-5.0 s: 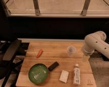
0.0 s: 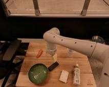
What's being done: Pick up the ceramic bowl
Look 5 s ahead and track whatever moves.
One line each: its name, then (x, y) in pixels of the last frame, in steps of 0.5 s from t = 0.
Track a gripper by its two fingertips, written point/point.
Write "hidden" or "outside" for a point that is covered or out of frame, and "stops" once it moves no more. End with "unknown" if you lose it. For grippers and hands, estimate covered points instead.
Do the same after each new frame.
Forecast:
robot's right gripper: (55, 63)/(47, 56) (53, 64)/(45, 58) (52, 65)/(44, 59) (51, 65)/(43, 60) (50, 73)/(40, 68) (49, 78)/(39, 73) (49, 76)/(40, 71) (49, 76)/(39, 71) (51, 82)/(42, 77) (51, 82)/(42, 77) (49, 80)/(43, 77)

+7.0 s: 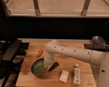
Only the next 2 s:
green ceramic bowl: (40, 67) (40, 66) (40, 65) (40, 64) (40, 64)
robot's right gripper: (47, 70)/(46, 69) (47, 68)/(46, 68) (48, 67)/(46, 67) (48, 66)/(46, 65) (48, 65)/(47, 65)

